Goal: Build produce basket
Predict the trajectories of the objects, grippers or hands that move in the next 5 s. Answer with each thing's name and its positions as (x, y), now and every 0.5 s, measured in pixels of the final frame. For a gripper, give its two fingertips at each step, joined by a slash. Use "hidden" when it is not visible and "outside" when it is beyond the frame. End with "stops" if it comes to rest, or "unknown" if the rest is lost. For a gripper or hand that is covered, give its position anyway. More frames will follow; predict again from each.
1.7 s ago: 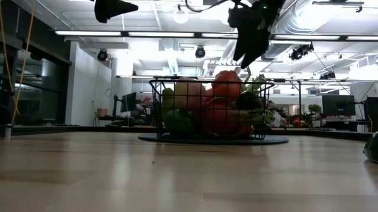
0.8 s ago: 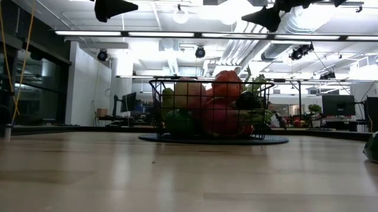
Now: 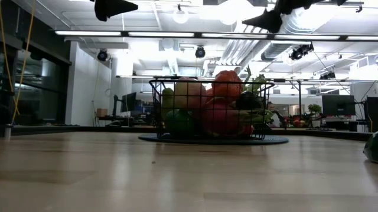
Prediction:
dark green cucumber: (376, 147) (376, 147) (376, 147) (375, 147) (375, 147) (374, 147) (323, 100) (260, 42) (213, 5) (204, 2) (205, 6)
robot's left gripper: (138, 7)/outside (136, 16)/outside (136, 19)/(140, 0) (136, 19)/(140, 1) (136, 19)/(140, 2) (136, 19)/(140, 2) (135, 19)/(140, 3) (137, 11)/outside outside outside (144, 1)/outside
robot's right gripper: outside/(242, 21) outside/(327, 41) outside outside outside outside outside (276, 7)/(270, 33) outside/(199, 11) outside/(201, 3) outside/(201, 8)

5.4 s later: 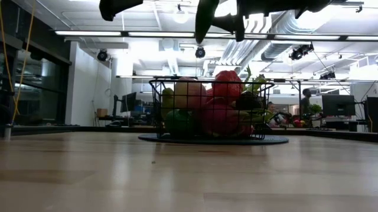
dark green cucumber: (206, 14) (181, 41) (173, 53) (169, 62) (167, 79) (165, 93) stops
robot's right gripper: outside/(204, 20) (173, 21)/(182, 36) (162, 35)/(171, 46) (160, 46)/(167, 59) (159, 47)/(166, 61) (166, 36)/(175, 51) outside/(220, 20) outside outside outside outside

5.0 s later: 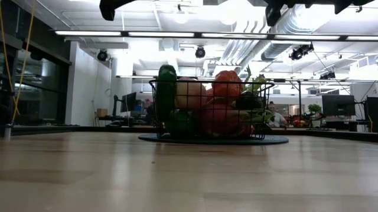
robot's left gripper: outside outside outside (98, 17)/(98, 17) (101, 38)/(101, 38) (100, 49)/(100, 49) stops
robot's right gripper: outside outside outside outside outside outside (274, 4)/(274, 4) (298, 5)/(298, 5) (311, 16)/(311, 16) (301, 56)/(301, 56) (297, 59)/(297, 59)

